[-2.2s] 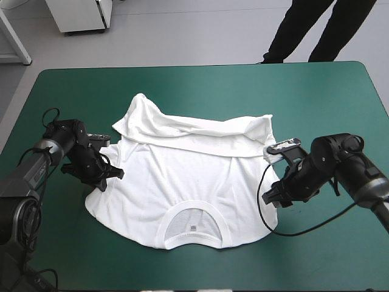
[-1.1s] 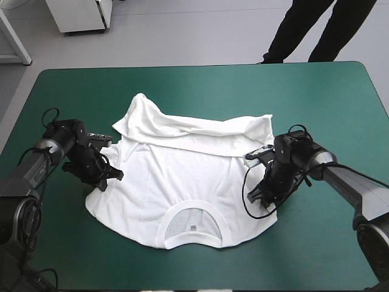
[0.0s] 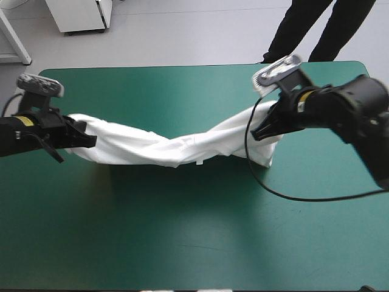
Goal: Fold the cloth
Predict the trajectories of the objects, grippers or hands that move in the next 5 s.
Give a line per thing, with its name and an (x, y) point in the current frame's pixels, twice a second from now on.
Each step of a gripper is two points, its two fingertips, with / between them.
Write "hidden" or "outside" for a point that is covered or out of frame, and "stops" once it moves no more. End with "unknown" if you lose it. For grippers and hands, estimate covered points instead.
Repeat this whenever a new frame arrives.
white T-shirt: (179, 143) (189, 131) (201, 142) (202, 151) (203, 155) (204, 158) stops
left gripper: (79, 126)/(81, 129) (30, 68)/(33, 72) (26, 49)/(30, 54) (100, 59)/(103, 62) (128, 73)/(130, 75) (140, 86)/(142, 89) (136, 110)/(139, 114) (122, 139)/(127, 147) (108, 168)/(114, 179) (107, 176)/(113, 187) (108, 180)/(114, 191)
right gripper: (269, 116)/(271, 120) (344, 58)/(346, 63) (355, 34)/(357, 39) (286, 56)/(288, 60) (271, 73)/(273, 77) (273, 87)/(276, 90) (279, 111)/(282, 117) (287, 143)/(292, 153) (295, 175)/(301, 188) (298, 187)/(305, 201) (301, 196)/(308, 210)

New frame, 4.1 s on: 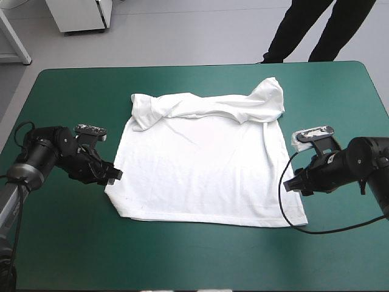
white T-shirt: (205, 158) (205, 158) (205, 158) (205, 158) (205, 158) (205, 158) (205, 158) (204, 154) (204, 137) (204, 120) (194, 118)
left gripper: (106, 172)/(112, 184) (107, 177)/(113, 188) (108, 181)/(114, 191) (109, 186)/(116, 195) (112, 188)/(117, 195) (116, 189)/(119, 192) (116, 188)/(118, 191) (114, 186)/(117, 189) outside outside outside
right gripper: (296, 180)/(303, 193) (299, 189)/(305, 202) (301, 197)/(308, 211) (304, 206)/(310, 220) (294, 205)/(299, 219) (292, 207)/(297, 220) (291, 210)/(297, 219) (284, 210)/(287, 214) outside outside outside

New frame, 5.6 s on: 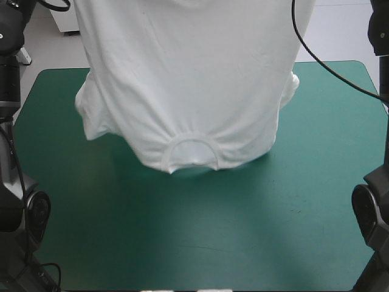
white T-shirt: (191, 76) (200, 57) (205, 55) (206, 79) (207, 92) (207, 112) (208, 135) (211, 163) (210, 171) stops
left gripper: outside outside (130, 21)/(132, 24) (131, 59)/(134, 63) (134, 86)/(137, 89) (124, 130)/(126, 133) (115, 176)/(117, 179) (106, 226)/(109, 229) (102, 236)/(104, 243) (107, 189)/(110, 199) (116, 142)/(121, 153)
right gripper: outside outside (282, 15)/(284, 18) (281, 64)/(283, 67) (280, 111)/(283, 114) (289, 134)/(292, 137) (299, 177)/(302, 180) (309, 237)/(312, 241) (311, 246)/(315, 255) (303, 196)/(308, 208) (292, 142)/(298, 154)

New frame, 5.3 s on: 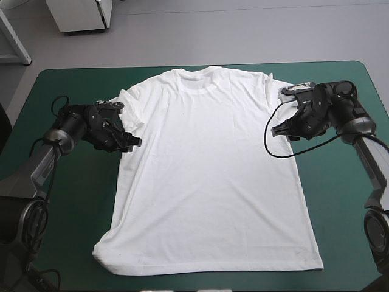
white T-shirt: (210, 172) (210, 172) (210, 172) (210, 172) (210, 172) (209, 172) (207, 142) (205, 114) (208, 104) (210, 94) (213, 97)
left gripper: (123, 139)/(129, 151) (127, 141)/(134, 153) (126, 147)/(130, 152) (125, 150)/(128, 152) (126, 147)/(128, 150) (127, 143)/(129, 145) (98, 96)/(100, 99) (76, 55)/(79, 60) (98, 56)/(101, 59) (120, 56)/(123, 59) (134, 76)/(136, 79)
right gripper: (286, 128)/(292, 141) (281, 127)/(287, 139) (285, 129)/(289, 141) (282, 137)/(286, 145) (277, 143)/(279, 147) (271, 143)/(274, 146) (298, 88)/(300, 91) (319, 41)/(321, 45) (306, 47)/(308, 51) (293, 53)/(295, 56) (289, 76)/(292, 79)

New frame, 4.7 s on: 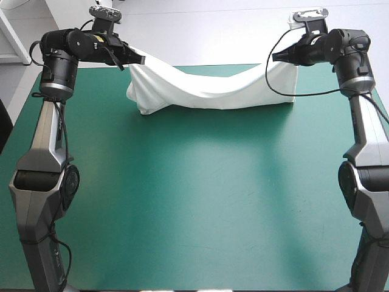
white T-shirt: (211, 89) (214, 105) (217, 121) (214, 140) (213, 146) (212, 150) (212, 150) (212, 150) (212, 150) (214, 150) (216, 150)
left gripper: (131, 56)/(133, 59) (134, 95)/(136, 97) (128, 139)/(131, 142) (121, 174)/(124, 178) (118, 176)/(122, 182) (111, 169)/(116, 178) (108, 154)/(112, 164) (113, 150)/(118, 160) (117, 158)/(120, 163) (145, 159)/(147, 162) (171, 157)/(174, 160)
right gripper: (287, 55)/(289, 59) (292, 96)/(295, 99) (298, 145)/(301, 148) (300, 175)/(302, 179) (298, 180)/(300, 187) (299, 169)/(304, 181) (298, 154)/(305, 169) (293, 154)/(301, 169) stops

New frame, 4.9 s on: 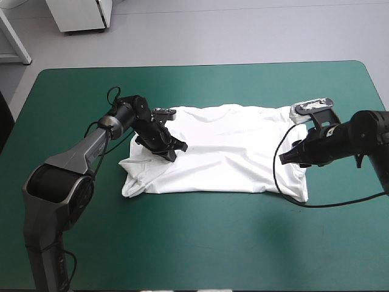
left gripper: (171, 159)/(174, 161) (169, 147)/(174, 152) (158, 136)/(161, 146) (137, 161)/(131, 172) (132, 184)/(124, 196) (137, 185)/(133, 196) (136, 191)/(134, 195) (136, 191)/(134, 193) (136, 191)/(134, 193) (136, 191)/(134, 193) (128, 180)/(126, 183)
right gripper: (294, 151)/(301, 166) (295, 152)/(303, 166) (296, 155)/(304, 170) (296, 159)/(304, 175) (295, 162)/(303, 178) (298, 163)/(306, 179) (296, 171)/(303, 186) (292, 180)/(298, 193) (291, 185)/(295, 193) (290, 190)/(292, 193) (299, 177)/(302, 180)

